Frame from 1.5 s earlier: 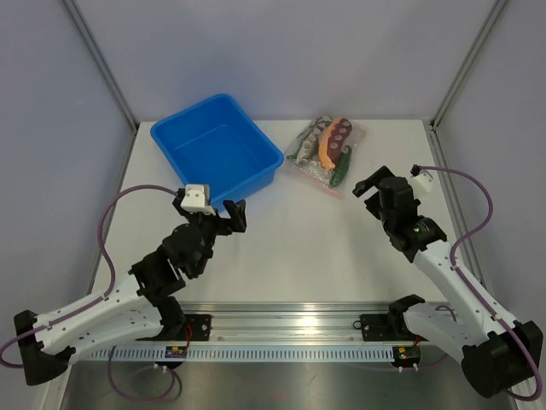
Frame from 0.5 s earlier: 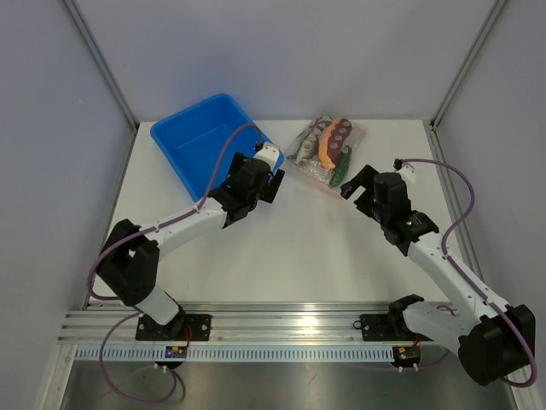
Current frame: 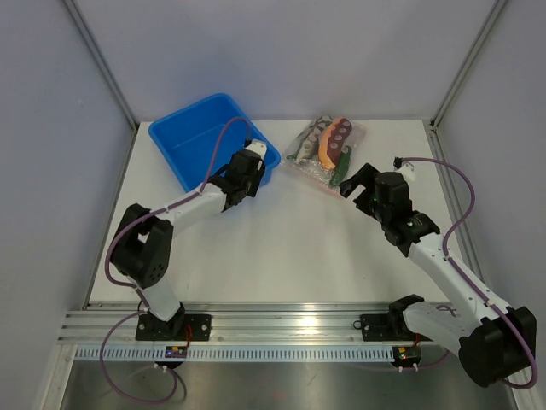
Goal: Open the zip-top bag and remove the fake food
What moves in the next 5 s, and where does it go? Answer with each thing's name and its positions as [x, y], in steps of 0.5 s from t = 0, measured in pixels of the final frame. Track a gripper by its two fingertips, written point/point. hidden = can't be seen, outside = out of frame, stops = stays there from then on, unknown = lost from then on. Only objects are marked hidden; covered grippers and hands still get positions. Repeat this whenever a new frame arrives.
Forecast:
blue plastic bin: [214, 150] [198, 157] [182, 163] [175, 166] stops
robot's left gripper: [235, 179]/[249, 184] [211, 185]/[231, 186] [213, 175]/[242, 177] [216, 172]/[246, 174] [213, 174]/[243, 175] [212, 174]/[242, 175] [212, 174]/[242, 174] [210, 174]/[241, 174] [210, 174]/[241, 174] [212, 175]/[242, 175] [219, 180]/[248, 182]
robot's right gripper: [342, 185]/[364, 200] [337, 186]/[359, 200] [330, 188]/[351, 202] [316, 192]/[337, 204] [304, 186]/[328, 185] [299, 180]/[321, 168] [301, 181]/[318, 168] [301, 177]/[311, 169] [306, 174]/[308, 172] [304, 167]/[304, 167] [305, 168]/[305, 168]

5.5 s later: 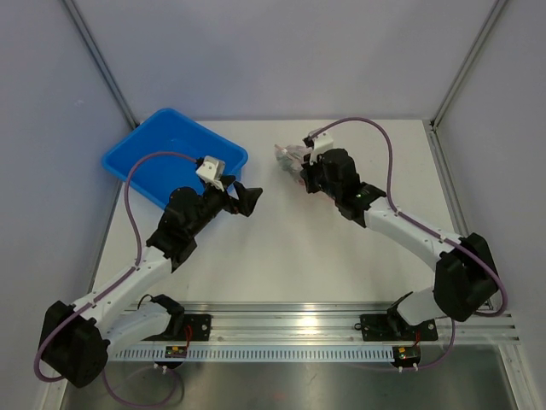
clear zip-top bag of fake food: [313, 170] [310, 184] [307, 195] [304, 199] [302, 203] [302, 205] [302, 206] [303, 210] stops
robot's left gripper: [236, 177]/[261, 189] [245, 175]/[267, 193] [255, 177]/[275, 197] [256, 173]/[275, 194] [261, 176]/[276, 195] [269, 185]/[275, 194] [273, 193]/[273, 193] stops
robot's right gripper: [302, 173]/[302, 173] [305, 182]/[305, 182] [302, 191]/[302, 191] [299, 196]/[299, 196] [296, 200]/[296, 200] [294, 202]/[294, 202] [292, 203]/[296, 199] [285, 201]/[295, 190] [279, 203]/[289, 187] [272, 199]/[283, 181] [271, 195]/[279, 184]

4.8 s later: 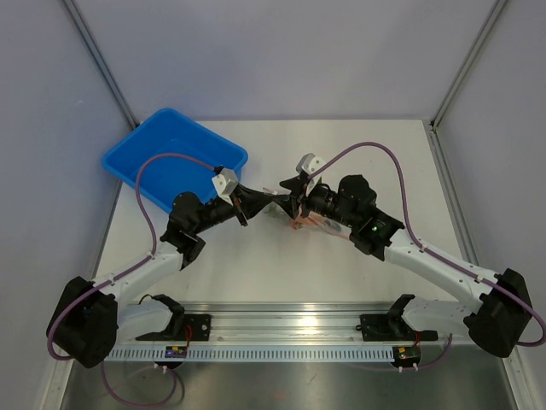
clear zip-top bag of fake food: [305, 212] [304, 212] [301, 213] [294, 211] [287, 208] [272, 202] [259, 198] [253, 200] [253, 208] [257, 209] [260, 211]
robot's left gripper: [274, 196]/[274, 196] [275, 196]/[275, 196] [275, 192]/[275, 192] [272, 193]/[272, 193] [260, 185]/[260, 185] [242, 178]/[242, 178] [223, 178]/[223, 178] [217, 177]/[217, 177] [221, 181]/[221, 181] [232, 182]/[232, 182] [236, 184]/[236, 184]
robot's right gripper: [271, 196]/[279, 183] [272, 193]/[276, 186] [273, 192]/[275, 189] [274, 192]/[276, 190] [275, 194]/[277, 192] [278, 199]/[280, 197] [283, 201]/[285, 199] [286, 205]/[294, 194] [275, 208]/[288, 190] [260, 206]/[269, 195] [256, 207]/[264, 197]

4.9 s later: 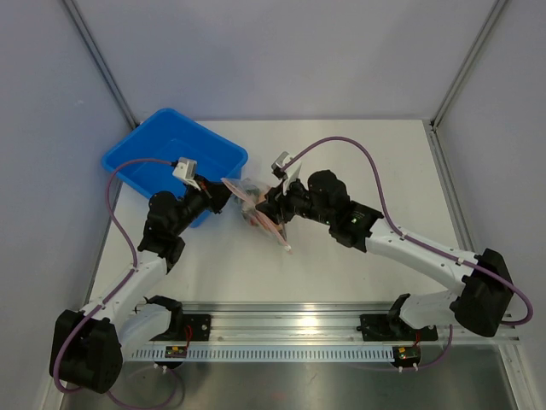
clear zip-top bag of fake food: [259, 211] [262, 211] [264, 212] [264, 212] [264, 212] [268, 210] [298, 203] [328, 195] [359, 188] [341, 194] [330, 200]
robot's left gripper: [236, 184]/[236, 184] [238, 185]/[238, 185] [238, 185]/[238, 185] [238, 186]/[238, 186] [238, 187]/[238, 187] [235, 184]/[240, 186] [227, 180]/[234, 182] [228, 181]/[235, 183] [229, 182]/[235, 184] [238, 183]/[247, 187] [278, 200]/[286, 211]
robot's right gripper: [256, 207]/[264, 196] [253, 207]/[260, 198] [258, 198]/[263, 193] [257, 202]/[262, 197] [262, 216]/[265, 212] [273, 205]/[273, 205] [299, 185]/[299, 185] [326, 163]/[326, 163] [379, 151]/[379, 151] [340, 174]/[340, 174] [330, 178]/[330, 178]

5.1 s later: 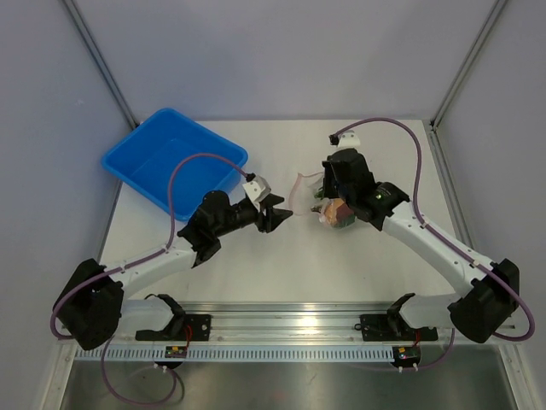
clear zip-top bag of fake food: [328, 201] [323, 207] [320, 211] [317, 214] [317, 217] [317, 219] stops
robot's left gripper: [285, 200]/[293, 212] [293, 201]/[301, 213] [298, 201]/[305, 213] [310, 221]/[314, 234] [318, 227]/[321, 241] [319, 226]/[322, 239] [325, 233]/[327, 247] [328, 234]/[329, 250] [335, 240]/[335, 240] [327, 236]/[327, 236] [315, 226]/[315, 226]
robot's right gripper: [326, 181]/[326, 181] [314, 188]/[314, 188] [306, 195]/[306, 195] [312, 191]/[312, 191] [309, 194]/[309, 194] [309, 194]/[309, 194] [307, 194]/[307, 194] [310, 193]/[310, 193] [319, 190]/[319, 190] [310, 190]/[321, 188] [320, 178]/[344, 178]

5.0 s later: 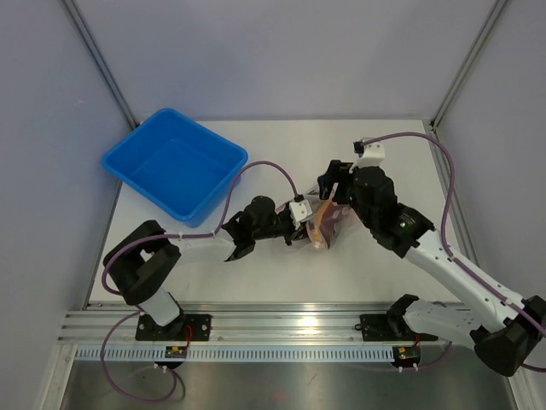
clear zip-top bag of fake food: [319, 222] [325, 220] [324, 222] [320, 222] [318, 222] [318, 223] [317, 224] [313, 226] [310, 227] [303, 215] [298, 211]
robot's left gripper: [315, 226]/[315, 226] [313, 237]/[315, 242] [313, 241]/[318, 257] [317, 241]/[322, 261] [318, 239]/[321, 260] [325, 239]/[327, 259] [331, 246]/[331, 254] [325, 245]/[326, 249] [316, 236]/[318, 240] [302, 220]/[305, 224] [303, 220]/[305, 224]
robot's right gripper: [320, 178]/[344, 178] [334, 181]/[359, 192] [325, 193]/[347, 207] [320, 197]/[341, 211] [317, 196]/[338, 210] [316, 196]/[337, 209] [315, 197]/[333, 209] [322, 199]/[335, 208] [334, 205]/[334, 205] [353, 203]/[353, 203] [333, 186]/[350, 200]

